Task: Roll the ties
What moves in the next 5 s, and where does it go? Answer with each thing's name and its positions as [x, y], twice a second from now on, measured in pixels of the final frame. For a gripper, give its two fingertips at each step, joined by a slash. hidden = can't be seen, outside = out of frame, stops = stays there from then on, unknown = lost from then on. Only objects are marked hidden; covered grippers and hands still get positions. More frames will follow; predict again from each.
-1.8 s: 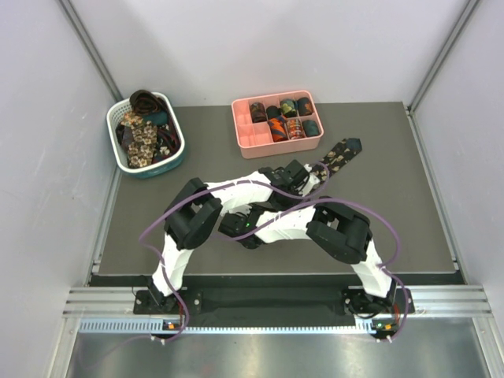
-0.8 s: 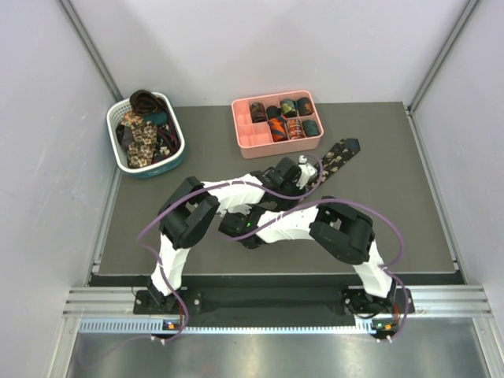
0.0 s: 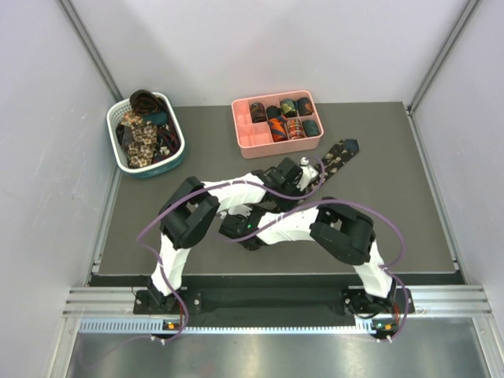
dark floral tie: [317, 176] [317, 177] [315, 178] [313, 179] [312, 180] [311, 180] [311, 180] stops
robot's left gripper: [284, 201]/[292, 210] [282, 202]/[294, 215] [273, 180]/[293, 193] [239, 155]/[264, 161] [205, 165]/[232, 159] [202, 178]/[228, 173] [216, 192]/[240, 193] [245, 204]/[264, 219] [259, 206]/[273, 227] [268, 199]/[281, 220] [273, 205]/[280, 216]
robot's right gripper: [275, 217]/[277, 212] [275, 219]/[276, 215] [272, 220]/[275, 217] [273, 222]/[276, 218] [271, 222]/[273, 218] [271, 219]/[274, 216] [273, 215]/[275, 213] [271, 216]/[273, 215] [272, 213]/[274, 212] [275, 211]/[276, 211] [278, 207]/[280, 207]

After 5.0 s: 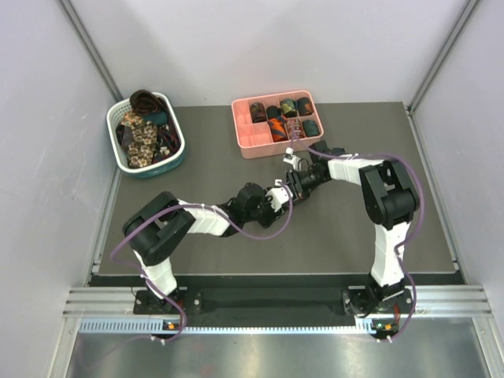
robot's left gripper: [274, 206]/[280, 216] [274, 208]/[280, 215] [270, 211]/[275, 218] [264, 210]/[277, 226] [262, 203]/[276, 218] [261, 201]/[277, 218] [265, 202]/[279, 220] [268, 204]/[280, 220] [267, 203]/[278, 217] [270, 207]/[277, 215] [272, 206]/[278, 215]

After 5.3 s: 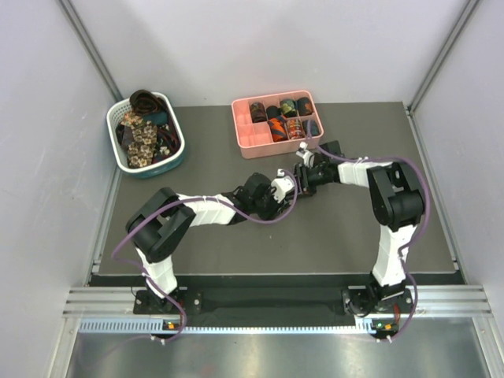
dark floral tie: [301, 183] [300, 183] [299, 183] [298, 184] [296, 184] [296, 184] [295, 184] [295, 184] [295, 184] [291, 186] [283, 189]
robot's left gripper: [272, 206]/[278, 214] [272, 207]/[278, 214] [271, 208]/[278, 214] [271, 211]/[278, 217] [271, 212]/[278, 217] [271, 213]/[278, 218] [271, 213]/[278, 219] [271, 213]/[278, 219] [269, 212]/[283, 221] [255, 181]/[278, 191] [212, 175]/[238, 175]
robot's right gripper: [282, 197]/[286, 198] [299, 201]/[304, 201] [282, 230]/[288, 226] [266, 247]/[272, 235] [251, 239]/[253, 226] [260, 226]/[263, 214] [267, 219]/[269, 209] [268, 216]/[270, 212] [268, 219]/[269, 215] [266, 222]/[267, 217] [259, 226]/[260, 221]

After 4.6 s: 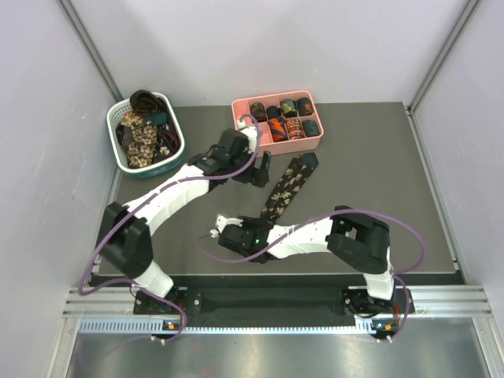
robot's left gripper: [242, 172]/[267, 179] [200, 174]/[227, 170] [199, 184]/[224, 178] [222, 202]/[247, 207] [237, 212]/[258, 224] [248, 206]/[266, 222] [256, 202]/[273, 218] [261, 208]/[271, 218] [262, 209]/[273, 220] stops
robot's right gripper: [262, 224]/[263, 219] [259, 224]/[261, 219] [260, 222]/[262, 217] [261, 217]/[264, 214] [262, 212]/[263, 211] [262, 210]/[264, 210] [263, 210]/[265, 209] [264, 209]/[266, 209] [265, 210]/[268, 209] stops

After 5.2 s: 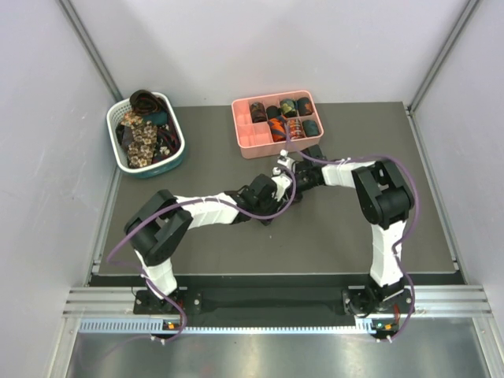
robot's left gripper: [265, 210]/[274, 218] [266, 211]/[275, 217] [266, 211]/[275, 217] [267, 212]/[275, 218] [266, 212]/[275, 218] [267, 212]/[275, 219] [268, 213]/[277, 219] [269, 213]/[277, 220] [271, 212]/[280, 217] [277, 199]/[291, 207] [251, 165]/[267, 169]
robot's right gripper: [270, 207]/[275, 208] [293, 187]/[300, 188] [290, 219]/[298, 216] [263, 243]/[271, 232] [253, 229]/[258, 216] [260, 220]/[263, 208] [265, 217]/[269, 206] [270, 213]/[272, 208] stops

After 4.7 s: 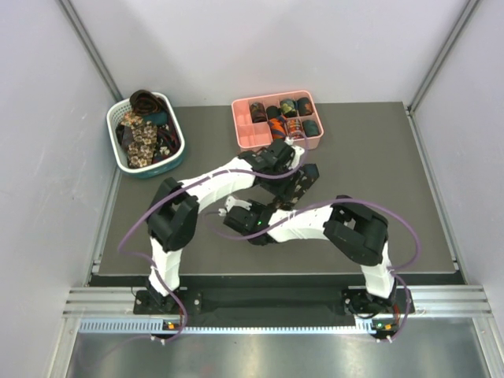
dark floral tie: [295, 188] [291, 189] [288, 191] [286, 193] [285, 195] stops
robot's left gripper: [276, 190]/[290, 198] [237, 167]/[245, 167] [208, 180]/[231, 173] [212, 184]/[234, 178] [244, 190]/[265, 199] [258, 195]/[276, 211] [255, 187]/[274, 203] [241, 180]/[264, 190] [251, 186]/[273, 198] [253, 186]/[273, 201] [255, 191]/[273, 208]
robot's right gripper: [270, 213]/[272, 208] [269, 210]/[272, 206] [270, 207]/[273, 203] [272, 202]/[275, 201] [272, 201]/[274, 201] [274, 199]/[276, 199] stops

